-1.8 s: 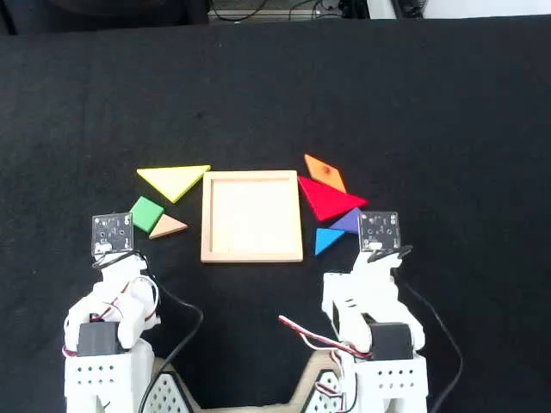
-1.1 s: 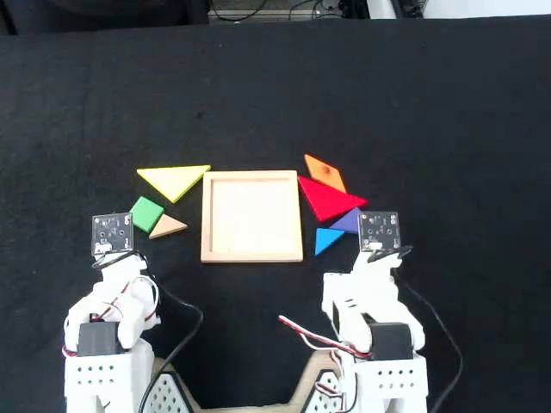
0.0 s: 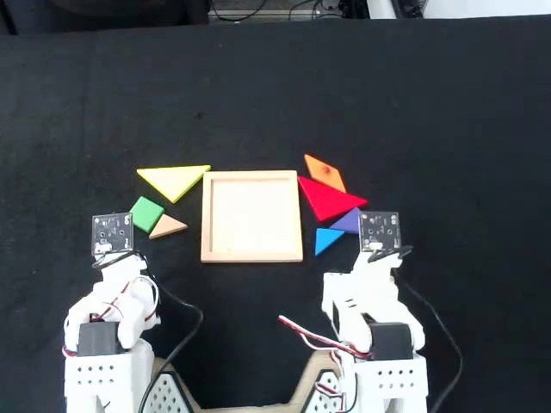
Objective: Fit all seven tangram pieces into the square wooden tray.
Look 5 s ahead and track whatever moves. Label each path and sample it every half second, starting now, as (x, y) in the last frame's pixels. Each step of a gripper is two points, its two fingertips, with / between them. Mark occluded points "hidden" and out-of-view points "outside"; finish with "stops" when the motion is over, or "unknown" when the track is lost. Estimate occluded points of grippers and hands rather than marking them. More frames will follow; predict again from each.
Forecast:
left gripper: (131, 275)/(138, 275) (131, 272)/(138, 272) (132, 269)/(139, 269) (112, 240)/(120, 239) (61, 234)/(69, 232) (27, 286)/(37, 285) outside (49, 301)/(59, 299) (52, 291)/(61, 291) (62, 268)/(71, 268) (89, 231)/(98, 231)
right gripper: (355, 268)/(362, 268) (358, 267)/(365, 267) (361, 266)/(368, 266) (366, 242)/(373, 242) (392, 231)/(401, 230) (426, 314)/(436, 313) outside (433, 364)/(443, 363) (413, 323)/(424, 323) (393, 279)/(405, 278) (379, 241)/(392, 237)

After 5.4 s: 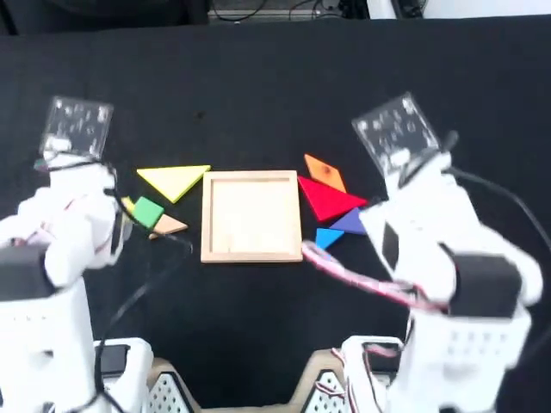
purple triangle: (356, 225) (356, 225) (356, 225) (356, 225) (356, 225) (356, 225) (358, 225) (360, 229) (362, 234) stops
left gripper: (117, 198)/(126, 198) (129, 198)/(138, 197) (140, 198)/(151, 195) (137, 198)/(147, 196) (134, 199)/(143, 196) stops
right gripper: (366, 204)/(379, 199) (349, 210)/(362, 197) (331, 215)/(346, 194) (329, 219)/(345, 193) (327, 223)/(344, 192) (325, 226)/(343, 191) (325, 231)/(343, 194) (327, 229)/(343, 193) (329, 226)/(343, 191) (331, 222)/(342, 189) (331, 218)/(341, 187)

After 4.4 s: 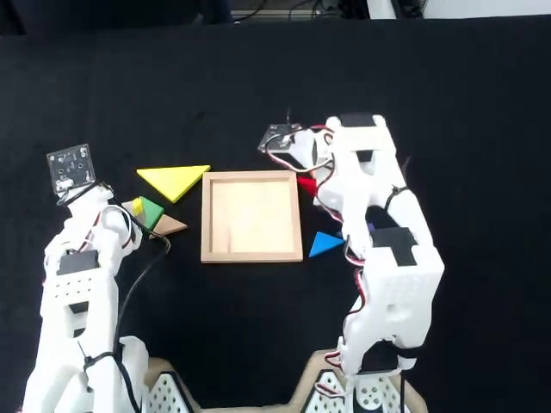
large red triangle: (330, 198) (330, 199) (331, 200) (307, 206) (277, 213) (257, 219) (251, 229) (247, 238) stops
left gripper: (132, 201)/(140, 199) (131, 201)/(140, 198) (131, 200)/(140, 196) (116, 198)/(124, 195) (97, 197)/(105, 193) (91, 196)/(99, 192) (99, 195)/(107, 192) stops
right gripper: (331, 223)/(343, 189) (331, 219)/(341, 188) (331, 215)/(340, 186) (308, 219)/(313, 191) (278, 225)/(281, 197) (258, 231)/(259, 203) (252, 240)/(253, 212) (249, 250)/(250, 219) (249, 250)/(250, 217) (250, 242)/(252, 212) (252, 224)/(255, 203)

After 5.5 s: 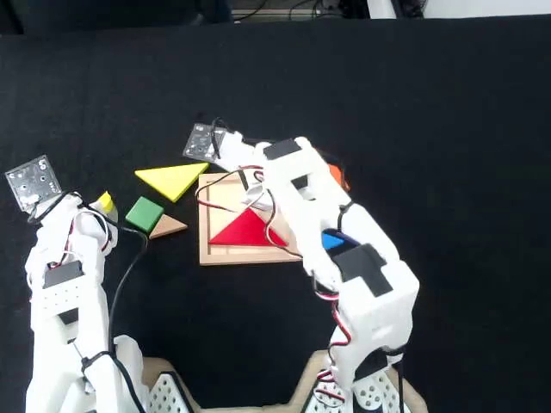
large red triangle: (248, 233) (248, 233) (248, 234) (248, 239) (247, 244) (244, 249) (243, 251) (242, 245) stops
square wooden tray: (248, 216) (248, 216) (248, 216) (248, 218) (246, 221) (243, 225) (241, 228) (243, 222) stops
left gripper: (99, 195)/(107, 192) (99, 195)/(107, 192) (99, 195)/(107, 192) (99, 195)/(107, 192) (99, 195)/(107, 192) (99, 195)/(107, 192) (100, 195)/(108, 192) (105, 194)/(113, 191) (123, 201)/(131, 199) (150, 213)/(158, 213) (158, 214)/(166, 215)
right gripper: (255, 206)/(258, 194) (254, 208)/(257, 195) (252, 210)/(255, 198) (247, 217)/(250, 206) (245, 221)/(248, 209) (244, 221)/(247, 210) (243, 219)/(246, 208) (246, 204)/(249, 192) (257, 198)/(262, 188) (282, 204)/(289, 197) (308, 207)/(316, 203)

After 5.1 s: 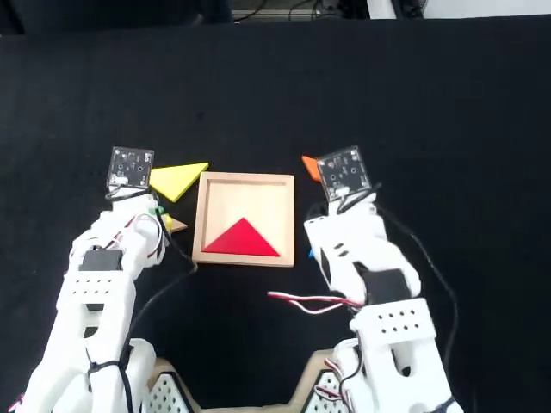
large yellow triangle: (172, 179) (172, 179) (172, 179) (172, 179) (172, 179) (172, 179) (172, 179) (172, 179) (172, 179) (172, 173) (171, 165)
left gripper: (159, 214)/(168, 215) (150, 211)/(158, 213) (146, 206)/(155, 212) (149, 197)/(162, 210) (153, 189)/(168, 208) (158, 181)/(173, 209) (164, 174)/(177, 212) (166, 171)/(177, 213) (167, 171)/(176, 214) (167, 165)/(174, 201) (168, 159)/(173, 185)
right gripper: (313, 207)/(321, 204) (320, 206)/(328, 203) (324, 205)/(332, 202) stops

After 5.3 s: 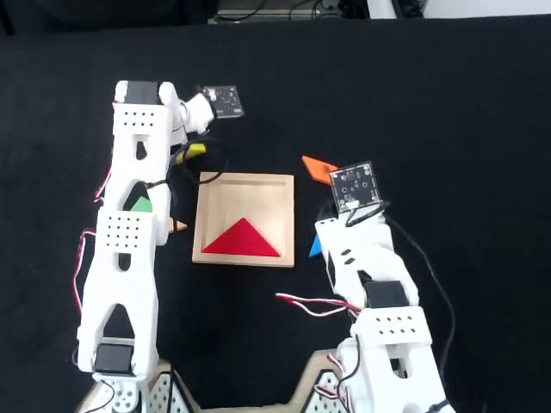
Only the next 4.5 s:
large yellow triangle: (170, 160) (170, 168) (179, 182) (201, 209) (214, 204) (218, 202) (217, 205) (216, 210) (214, 215) (214, 218)
left gripper: (168, 155)/(172, 175) (166, 161)/(174, 176) (173, 175)/(189, 181) (193, 205)/(211, 205) (206, 200)/(224, 201) (209, 200)/(228, 201) (207, 203)/(226, 204) (206, 208)/(225, 209) (205, 212)/(224, 213) (205, 214)/(225, 216)
right gripper: (325, 202)/(332, 200) (325, 202)/(332, 200) (350, 200)/(357, 199) (362, 195)/(369, 195) stops

